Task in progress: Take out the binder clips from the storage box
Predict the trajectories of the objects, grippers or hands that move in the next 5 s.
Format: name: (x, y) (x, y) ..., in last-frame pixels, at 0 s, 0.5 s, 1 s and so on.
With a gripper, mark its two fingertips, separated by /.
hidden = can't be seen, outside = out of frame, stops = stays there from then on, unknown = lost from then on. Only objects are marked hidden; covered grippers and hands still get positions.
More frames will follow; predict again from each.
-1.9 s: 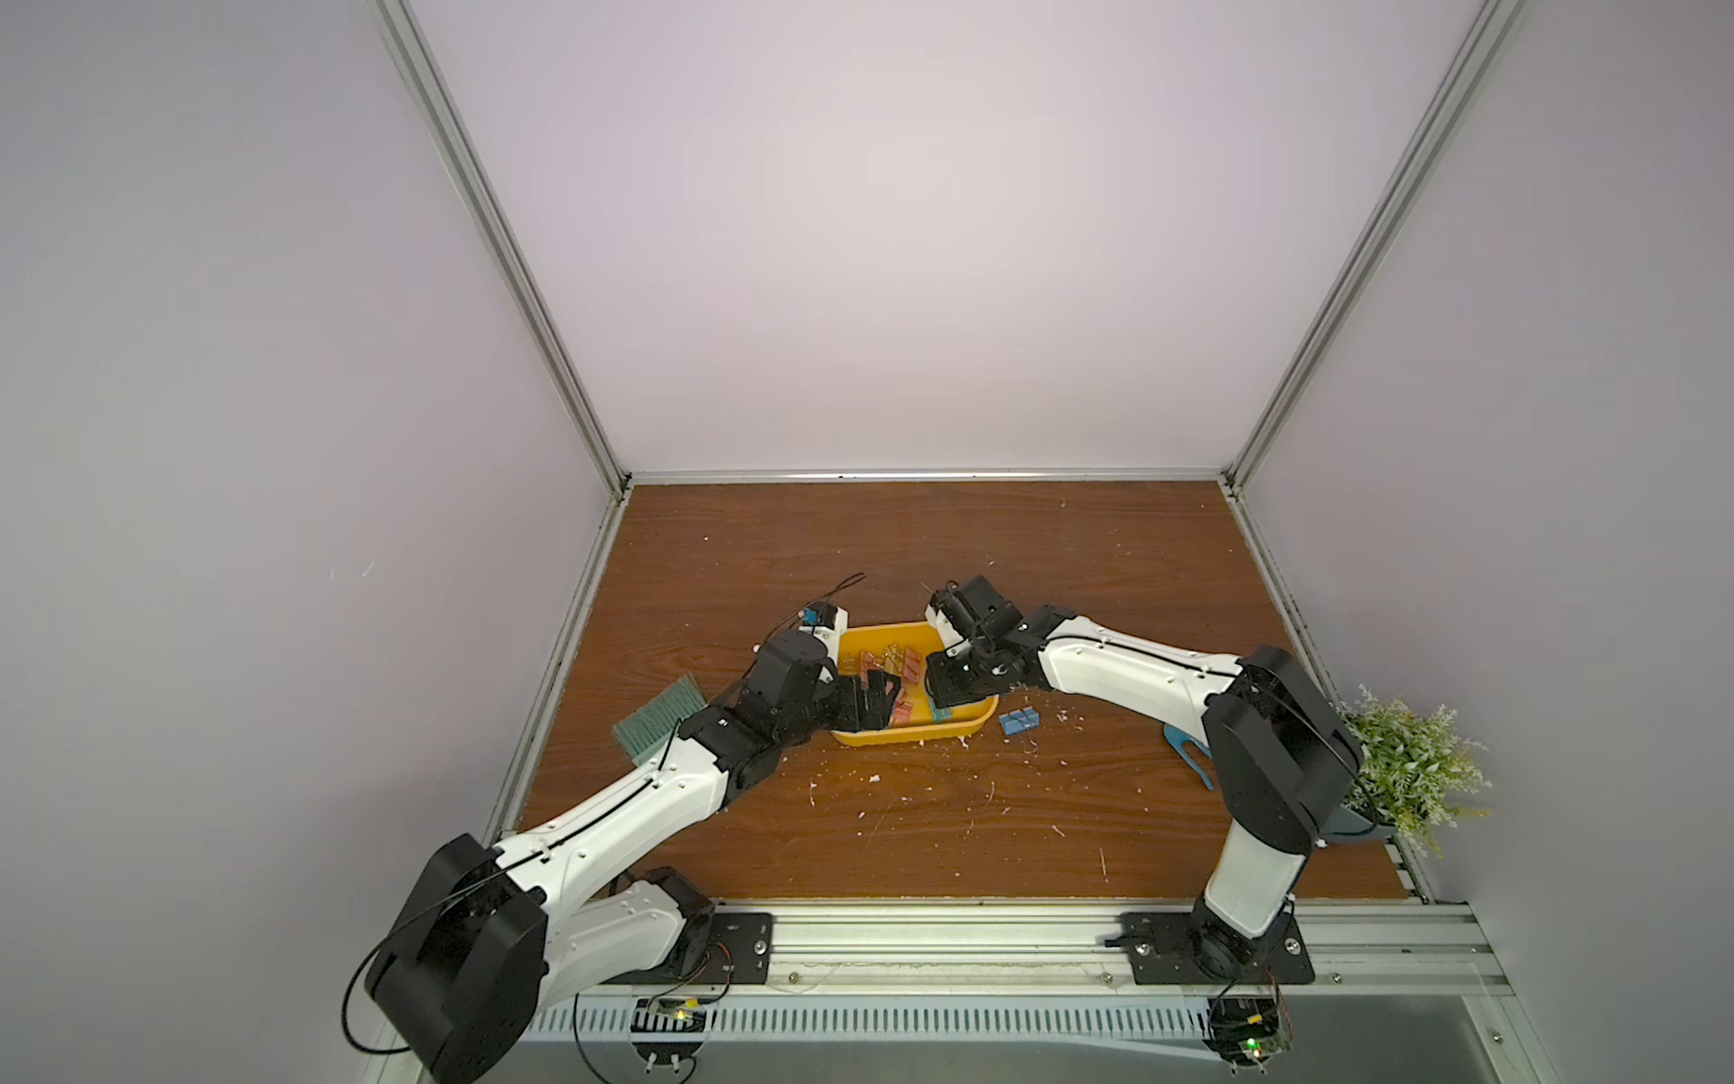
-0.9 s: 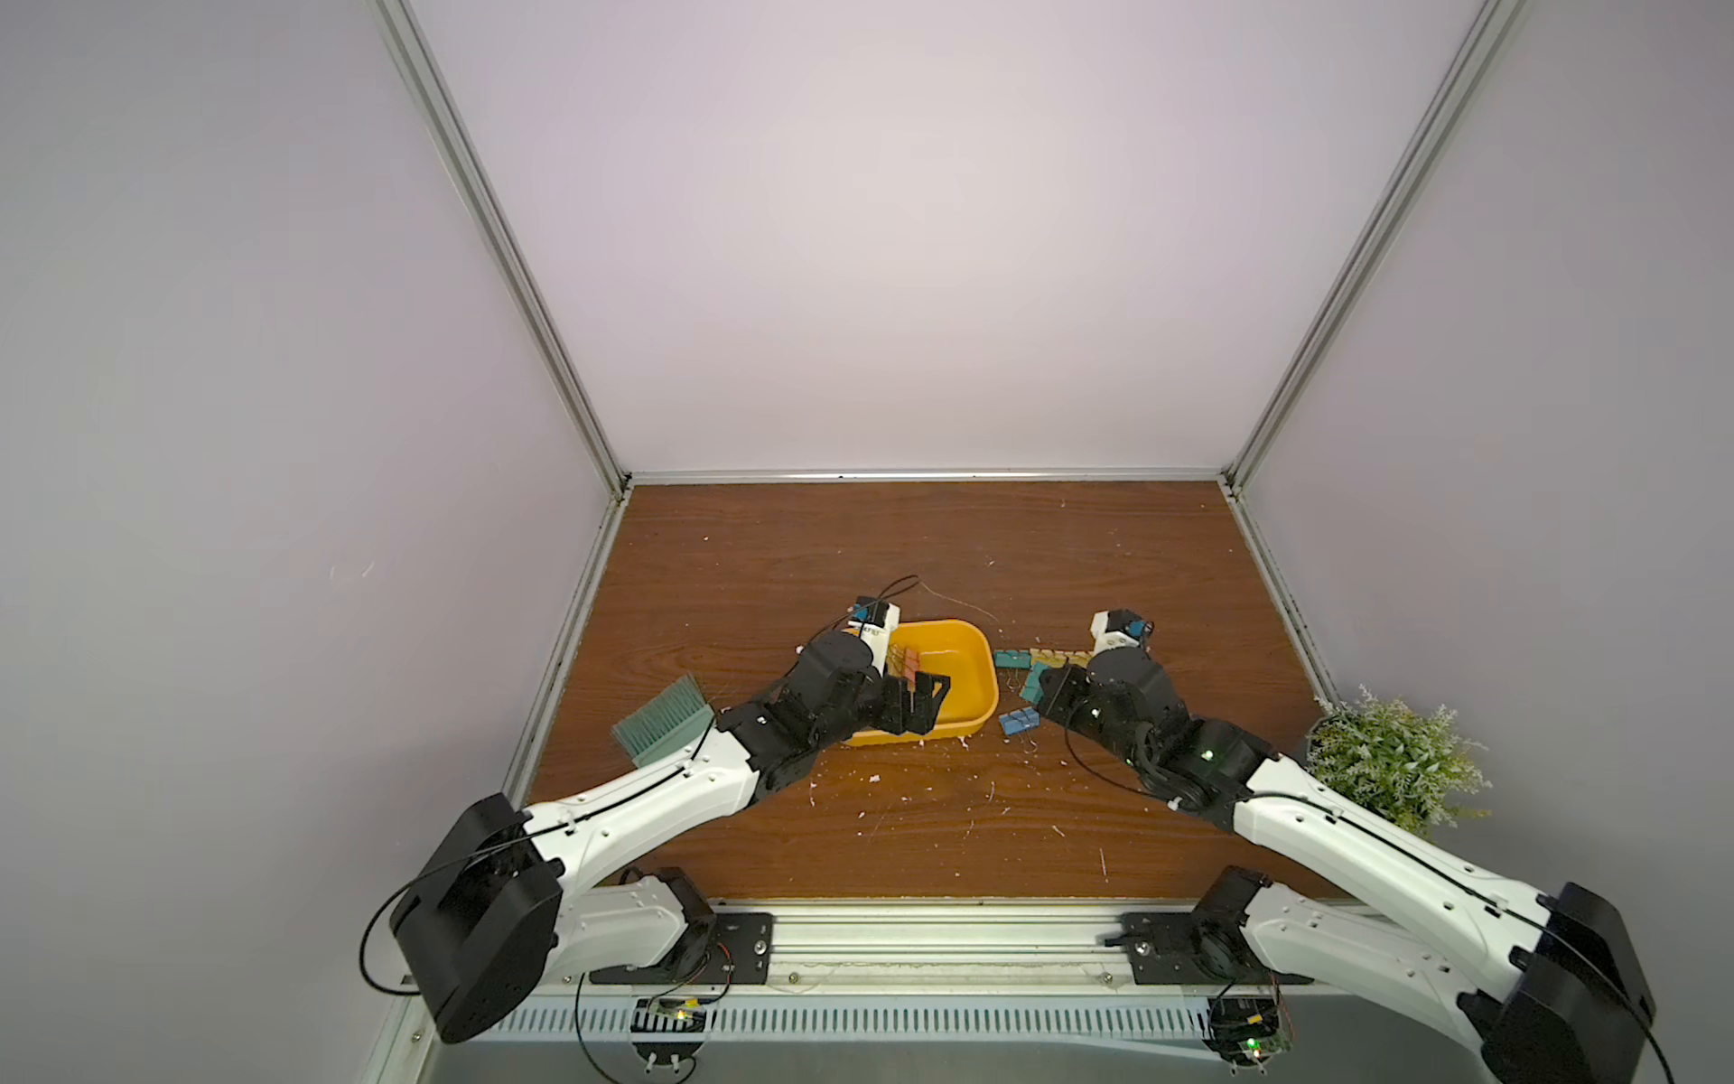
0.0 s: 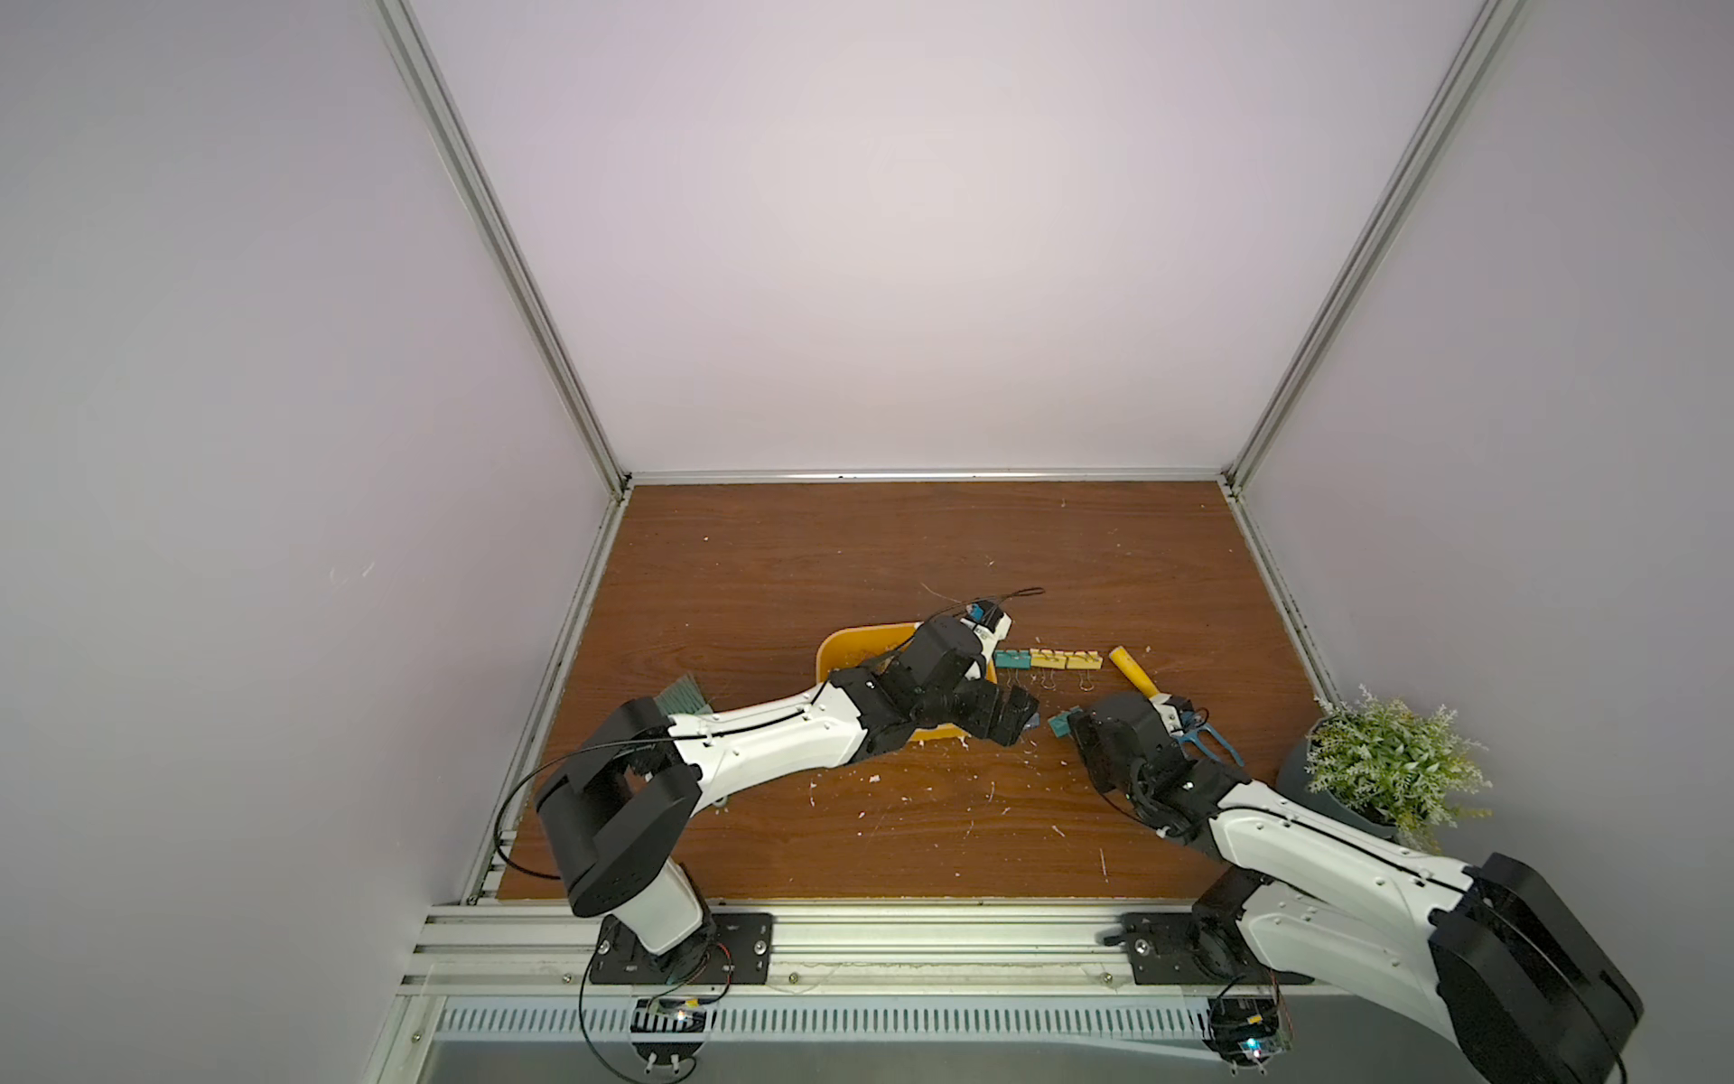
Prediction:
pink binder clip: hidden hidden hidden hidden hidden (908, 669) (911, 669) (927, 669) (932, 669) (944, 667) (955, 671)
robot's left gripper: (979, 677)/(1038, 708) (977, 674)/(1036, 705) (968, 668)/(1029, 698) (912, 653)/(977, 672) (839, 657)/(903, 657) (822, 664)/(886, 659) stops
robot's right gripper: (1077, 715)/(1077, 716) (1063, 707)/(1066, 719) (1079, 697)/(1086, 717) (1025, 654)/(1039, 664) (926, 656)/(939, 659) (895, 648)/(910, 648) (894, 645)/(911, 644) (914, 644)/(930, 642) (906, 639)/(924, 636) (925, 648)/(933, 646) (956, 647)/(957, 647)

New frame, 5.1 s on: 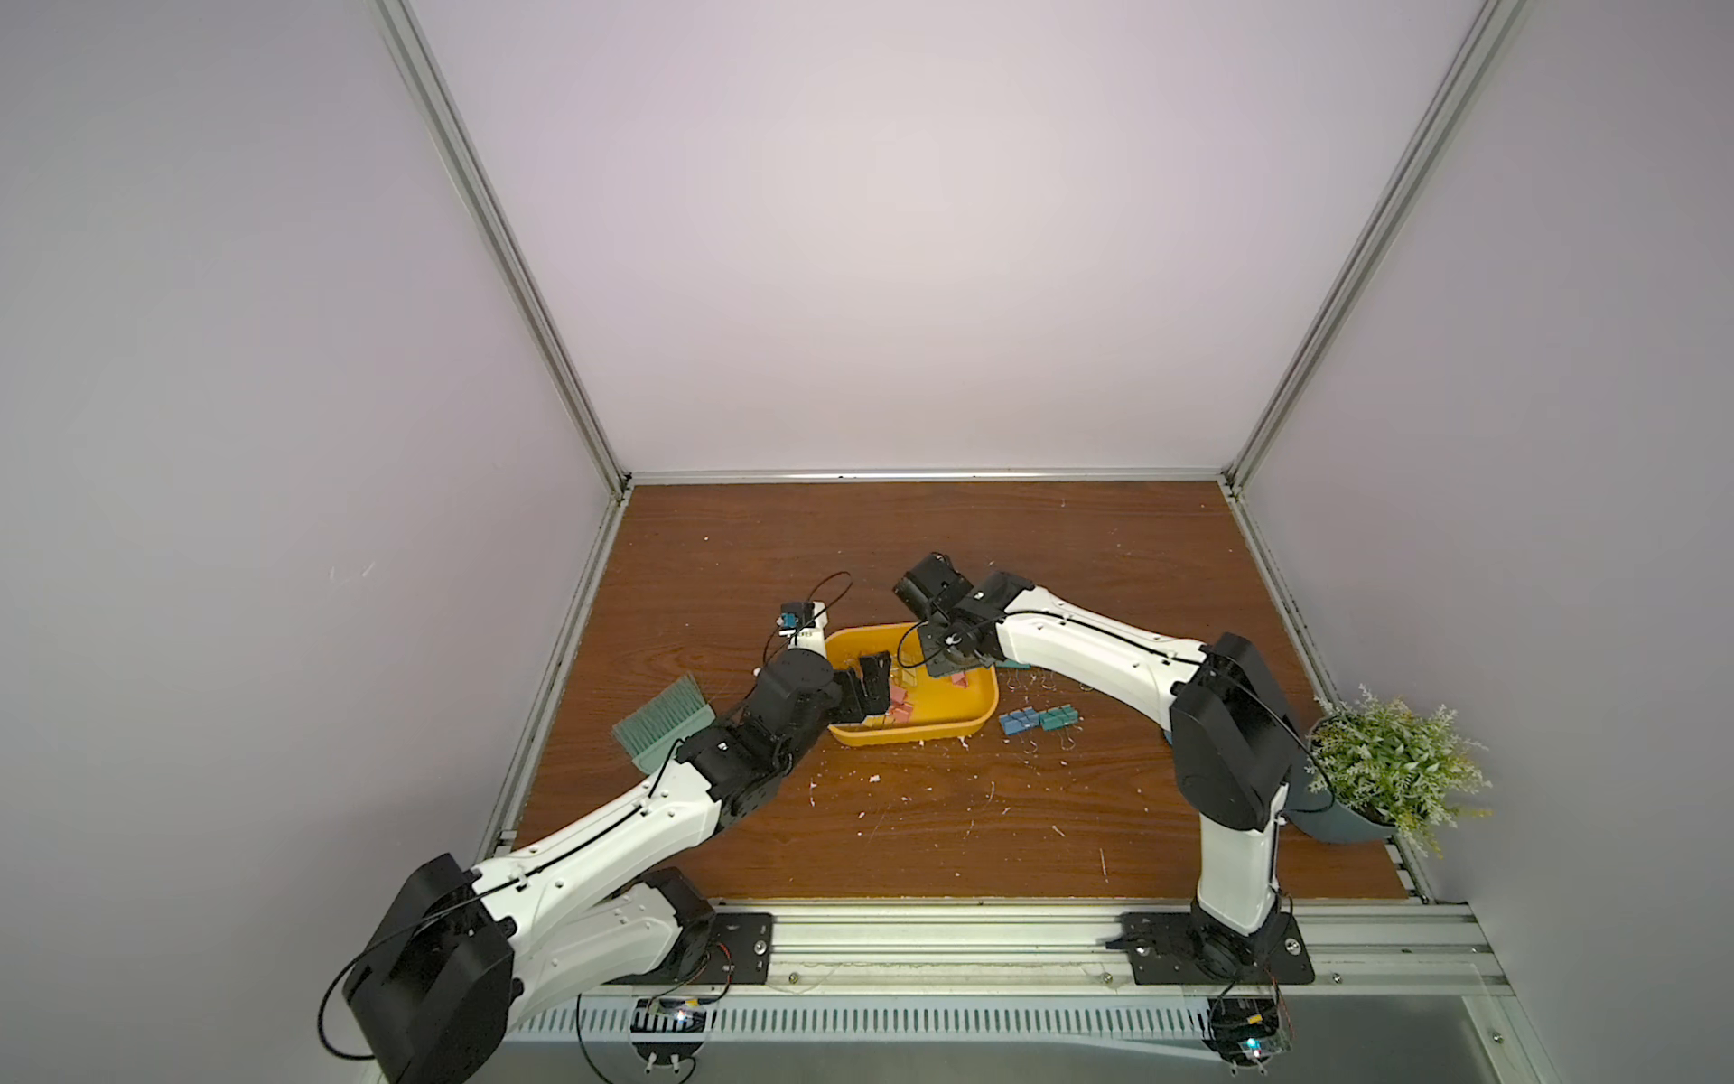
pink binder clip: (956, 672) hidden hidden hidden (1103, 710) (1098, 713) (1097, 715) (1097, 715) hidden hidden (1097, 715)
robot's left gripper: (823, 661)/(887, 656) (886, 672)/(942, 677) (950, 661)/(1003, 676) (974, 679)/(1026, 698) (968, 677)/(1022, 696) (982, 675)/(1034, 697) (985, 681)/(1037, 704) (945, 663)/(1001, 680) (883, 646)/(923, 648) (883, 656)/(905, 658) (895, 660)/(903, 661)
robot's right gripper: (959, 647)/(960, 647) (992, 656)/(993, 656) (1064, 661)/(1065, 662) (1121, 711)/(1121, 712) (1125, 716)/(1126, 717) (1118, 719)/(1120, 722) (1107, 729)/(1117, 744) (1104, 711)/(1118, 726) (1012, 650)/(1032, 656) (974, 650)/(994, 653) (977, 676)/(993, 678)

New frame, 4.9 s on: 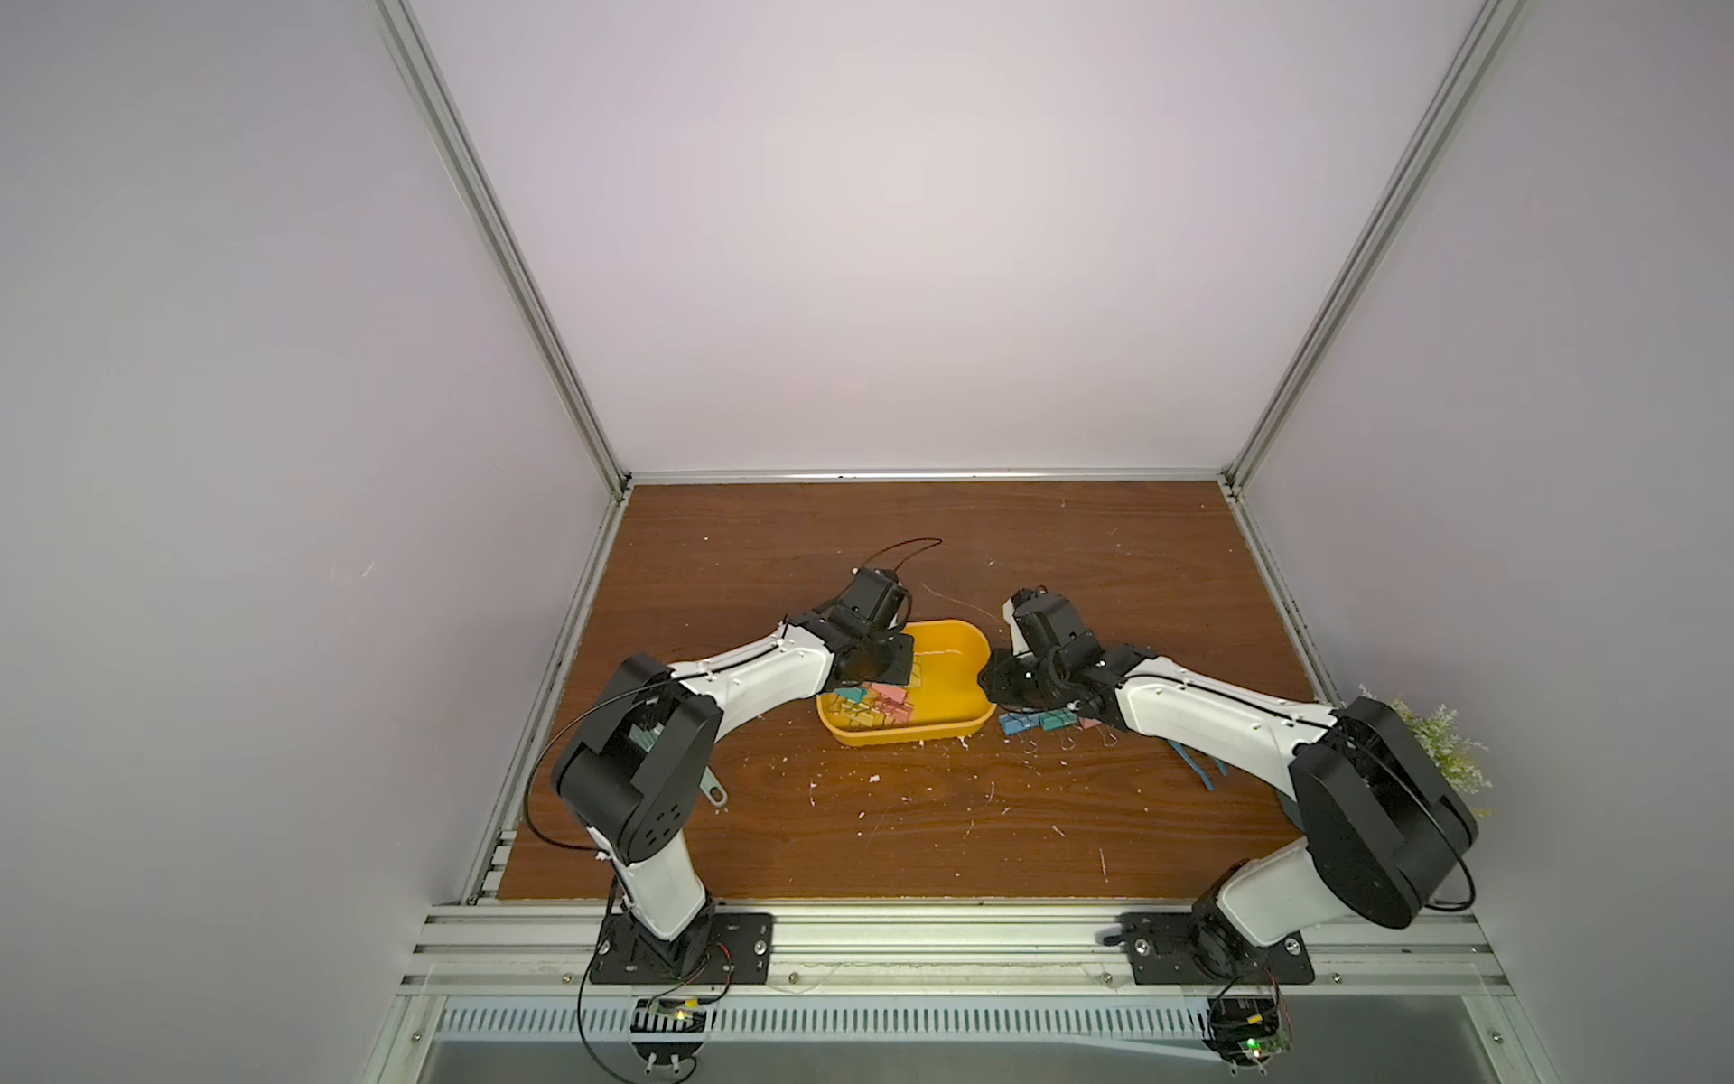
yellow storage box: (908, 683) (902, 675) (901, 666) (902, 655) (904, 644) stops
yellow binder clip: hidden hidden hidden hidden (807, 645) (784, 673) (776, 709) stops
pink binder clip: (889, 691) (887, 683) (887, 674) (889, 663) (891, 652) stops
teal binder clip: (851, 694) (847, 684) (846, 673) (848, 661) (850, 650) (851, 645) (851, 645) (851, 645) (851, 645) hidden hidden
robot's left gripper: (893, 660)/(904, 661) (909, 650)/(911, 651) (919, 610)/(920, 610) (894, 596)/(896, 596) (823, 627)/(825, 626) (762, 676)/(763, 675) (757, 715)/(758, 713) (764, 728)/(767, 715) (743, 693)/(763, 659) (866, 632)/(897, 622) (884, 637)/(910, 628)
robot's right gripper: (978, 676)/(995, 678) (983, 671)/(989, 672) (980, 654)/(984, 655) (977, 638)/(981, 639) (981, 631)/(991, 632) (977, 613)/(998, 615) (977, 615)/(999, 620) (935, 639)/(957, 641) stops

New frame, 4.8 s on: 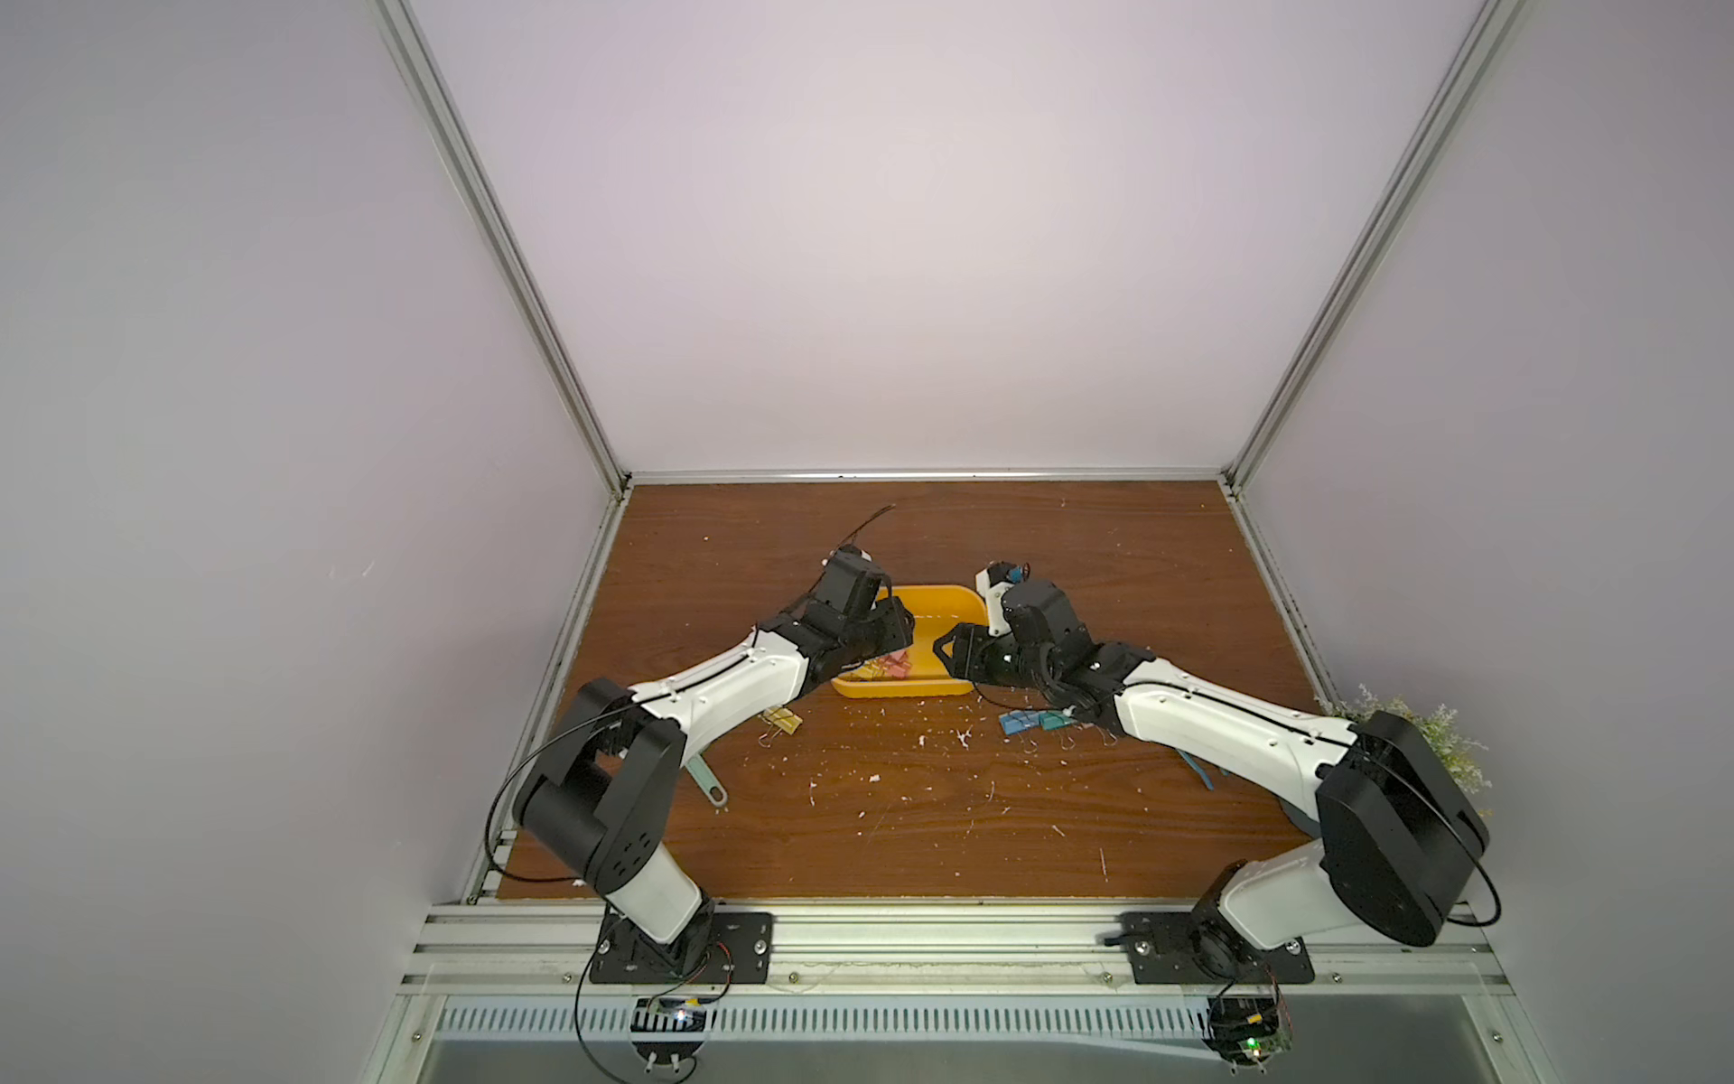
pink binder clip: (891, 648) (891, 648) (891, 648) (892, 648) (896, 645) (902, 631) (889, 621) (810, 661) (811, 708) (819, 726) (823, 729)
robot's left gripper: (887, 629)/(914, 620) (885, 641)/(908, 631) (885, 640)/(906, 631) (885, 635)/(899, 629) (891, 635)/(897, 632) (905, 623)/(907, 622) (871, 620)/(872, 619) (792, 666)/(792, 664) (797, 716)/(798, 714) (804, 728)/(805, 726) (807, 737)/(812, 720)
robot's right gripper: (935, 645)/(959, 648) (930, 649)/(953, 652) (930, 652)/(953, 656) (931, 653)/(954, 657) (932, 653)/(955, 657) (940, 646)/(963, 649) (938, 646)/(959, 649) (900, 665)/(922, 664) (871, 677)/(893, 674) stops

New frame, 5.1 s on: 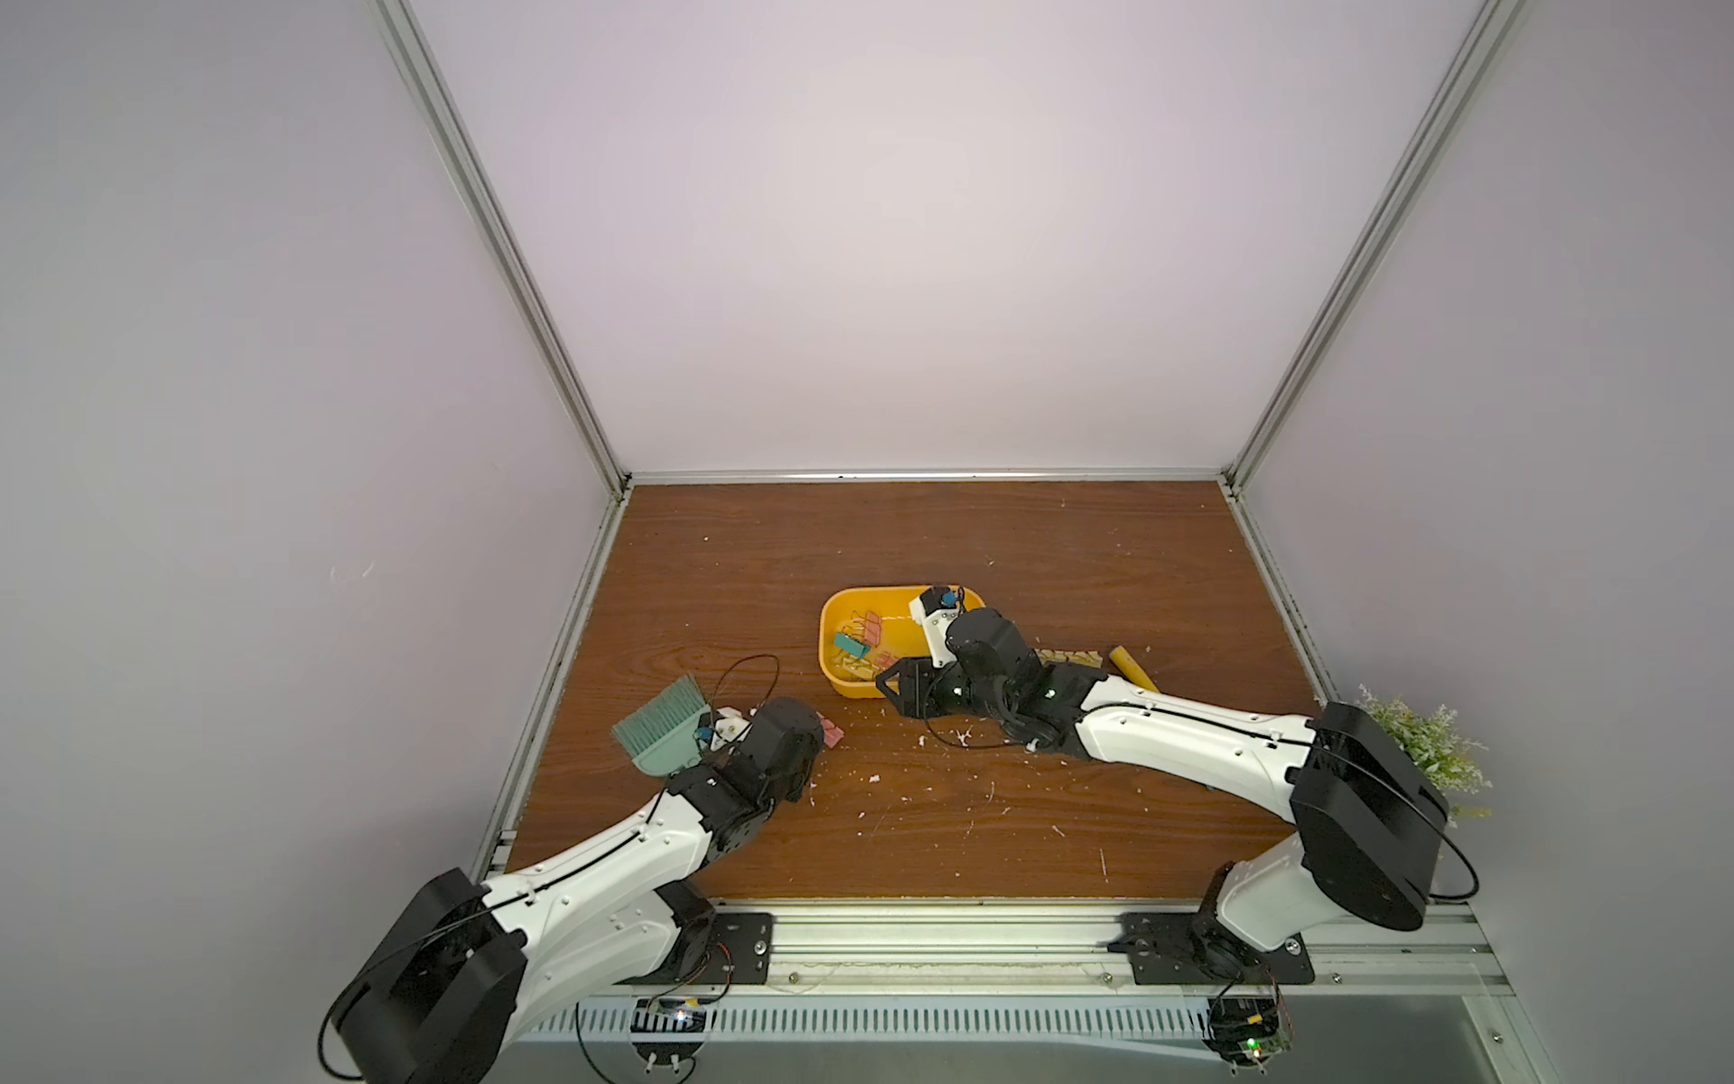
robot's left gripper: (806, 738)/(812, 717) (763, 704)/(782, 671) (816, 621)/(861, 612) (854, 612)/(881, 611) (846, 613)/(870, 613) (854, 608)/(869, 608) (862, 610)/(874, 611) (866, 615)/(875, 615) (884, 611)/(887, 611) (910, 605)/(911, 605) (869, 622)/(870, 621)
robot's right gripper: (877, 681)/(901, 677) (885, 672)/(912, 669) (901, 651)/(931, 649) (900, 647)/(928, 647) (894, 650)/(923, 652) (896, 651)/(925, 653) (896, 652)/(926, 654) (898, 651)/(927, 653) (914, 646)/(944, 648) (942, 645)/(973, 649) (946, 644)/(971, 640)

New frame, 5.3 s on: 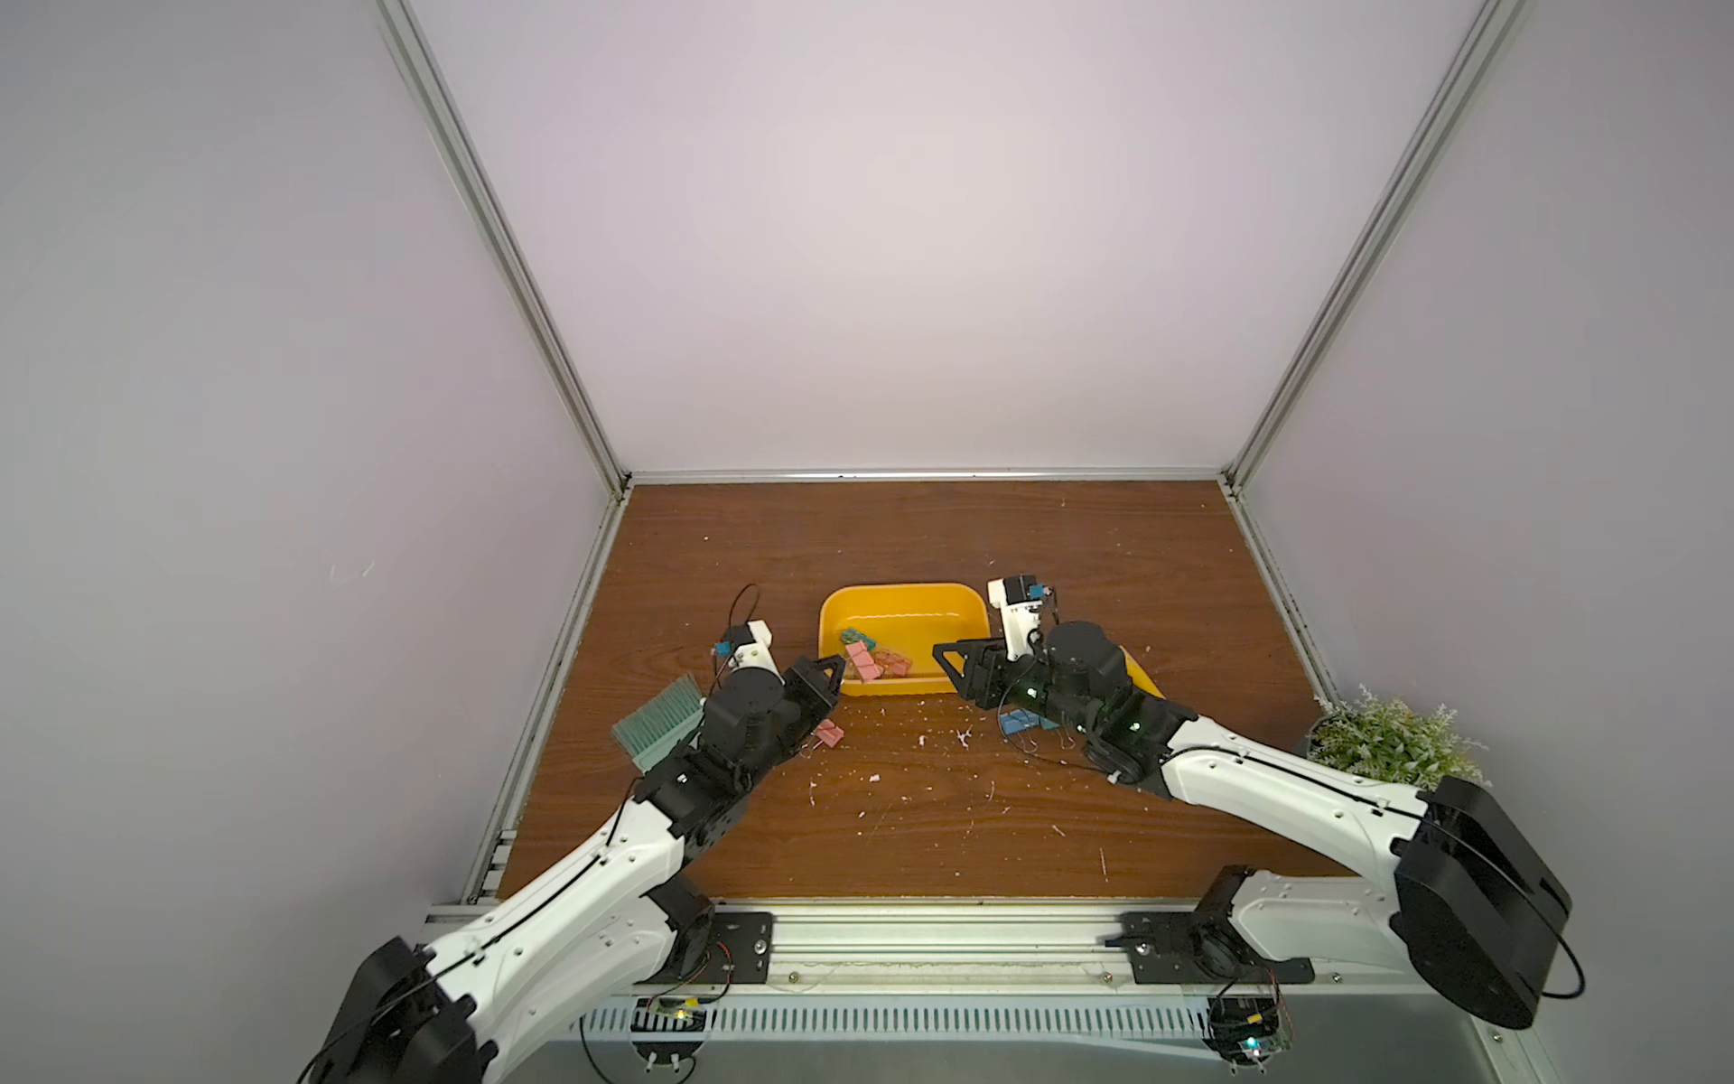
pink binder clip: (862, 659) (848, 724) (866, 729) stops
robot's left gripper: (843, 663)/(844, 661) (830, 721)/(831, 720) (849, 729)/(850, 727) (847, 729)/(848, 726) (847, 730)/(851, 719) (829, 727)/(837, 700) (810, 666)/(828, 647) (846, 644)/(864, 631) (837, 646)/(854, 632) (842, 645)/(852, 635) (853, 628)/(855, 627)

